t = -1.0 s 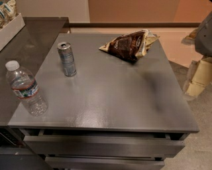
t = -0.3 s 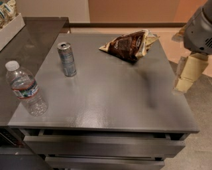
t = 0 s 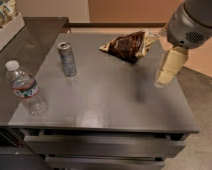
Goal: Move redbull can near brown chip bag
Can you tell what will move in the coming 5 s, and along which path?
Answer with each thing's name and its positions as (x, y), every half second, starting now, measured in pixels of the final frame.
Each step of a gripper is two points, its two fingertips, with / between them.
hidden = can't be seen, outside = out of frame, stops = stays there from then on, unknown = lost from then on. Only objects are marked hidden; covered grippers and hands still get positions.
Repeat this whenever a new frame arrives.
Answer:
silver Red Bull can: (67, 59) (67, 59) (67, 59) (67, 59) (67, 59) (67, 59) (67, 59) (67, 59) (67, 59) (70, 56) (77, 50)
robot gripper with cream fingers: (159, 86)/(160, 34) (134, 81)/(141, 33) (113, 76)/(124, 32) (94, 70)/(108, 30) (76, 64)/(92, 29) (64, 64)/(80, 30) (53, 63)/(69, 31) (55, 63)/(67, 36) (61, 60)/(65, 50) (65, 57)/(68, 47) (72, 49)/(75, 40)

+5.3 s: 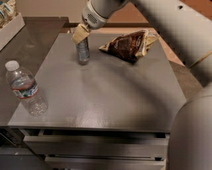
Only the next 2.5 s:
silver Red Bull can: (81, 45) (94, 44) (103, 45) (108, 46) stops
robot gripper with cream fingers: (77, 44)/(79, 35) (89, 43)/(91, 34) (99, 43)/(101, 35) (104, 45)/(106, 36) stops

